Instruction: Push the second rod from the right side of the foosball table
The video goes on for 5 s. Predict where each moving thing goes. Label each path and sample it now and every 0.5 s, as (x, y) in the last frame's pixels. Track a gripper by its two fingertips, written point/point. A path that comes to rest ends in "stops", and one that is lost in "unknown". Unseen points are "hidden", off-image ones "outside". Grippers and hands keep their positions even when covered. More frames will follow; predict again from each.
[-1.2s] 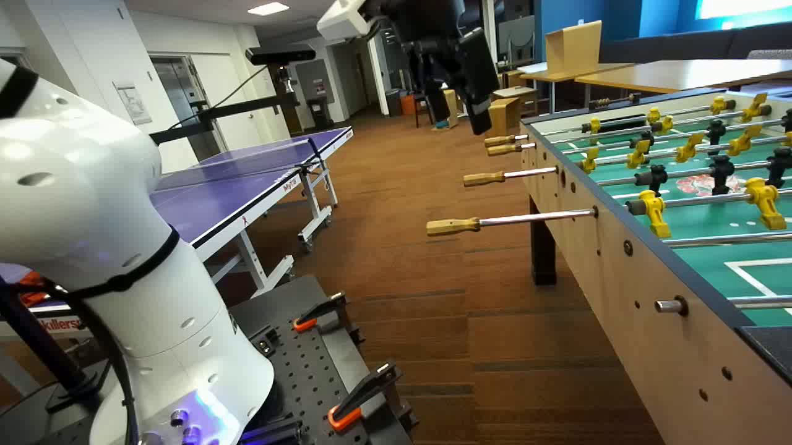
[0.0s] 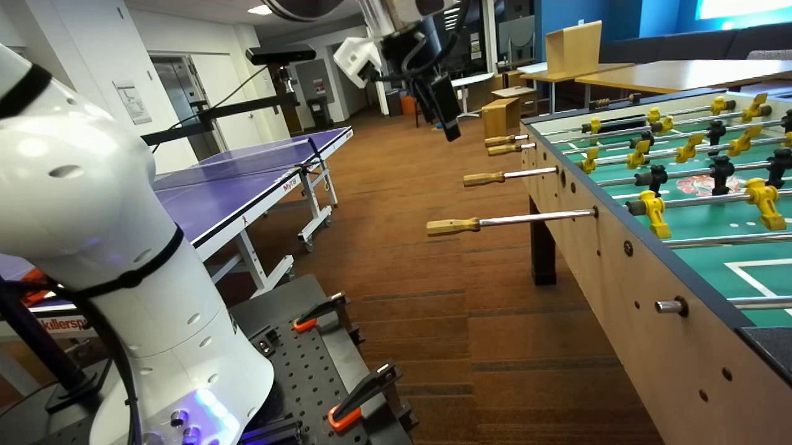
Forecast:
gripper: (456, 136)/(433, 120) (457, 164)/(443, 143) (463, 173)/(452, 151) (460, 172)/(453, 150) (462, 167)/(457, 145) (469, 176)/(465, 154) (468, 177)/(464, 155) (468, 182)/(464, 160) (475, 192)/(471, 170) (478, 189)/(476, 171) (481, 184)/(480, 175)

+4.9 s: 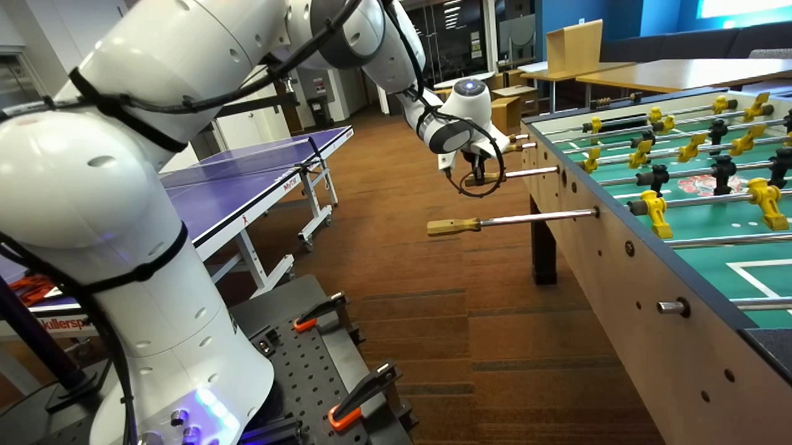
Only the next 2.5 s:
foosball rod with wooden handle and yellow players: (629, 159) (632, 159) (643, 158) (654, 156) stops
gripper: (481, 184)/(479, 175) (484, 184)/(483, 174) (498, 182)/(497, 172) (514, 180)/(512, 170) (518, 180)/(515, 166) (522, 149)/(516, 125)

